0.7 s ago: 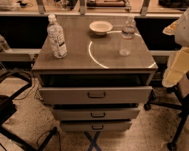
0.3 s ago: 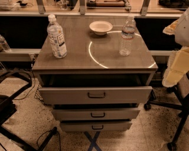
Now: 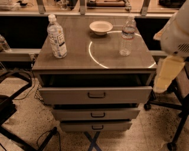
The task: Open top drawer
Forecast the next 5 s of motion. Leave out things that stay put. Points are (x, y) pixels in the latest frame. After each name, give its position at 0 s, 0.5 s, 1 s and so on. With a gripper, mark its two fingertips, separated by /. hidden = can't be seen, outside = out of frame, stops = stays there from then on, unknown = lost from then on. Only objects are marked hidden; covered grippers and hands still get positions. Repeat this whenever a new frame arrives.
grey drawer with black handle: (96, 88) (96, 88) (96, 88) (96, 88) (96, 88) (96, 88) (96, 88) (96, 89) (96, 91) (96, 94) (96, 96)
robot gripper with yellow fingers: (158, 91)/(154, 38) (143, 103)/(142, 54) (130, 114)/(131, 70) (119, 123)/(120, 84) (107, 128)/(110, 91) (101, 128)/(104, 93) (95, 127)/(98, 94) (91, 121)/(94, 96) (92, 104)/(93, 99) (92, 106)/(93, 103) (91, 111)/(92, 107)

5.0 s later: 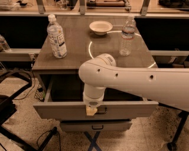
grey drawer with black handle: (96, 96) (96, 96) (96, 97) (96, 97) (96, 97) (96, 97) (96, 97) (96, 99) (96, 104) (96, 110) (97, 117)
robot gripper with yellow fingers: (91, 111)/(92, 107) (97, 112)/(98, 108) (104, 113)/(104, 109) (111, 106)/(111, 103) (119, 91)/(119, 88) (119, 89)/(120, 86) (119, 91)/(119, 88) (118, 98)/(119, 95) (119, 108)/(119, 105) (120, 121)/(121, 118) (121, 129)/(121, 126)

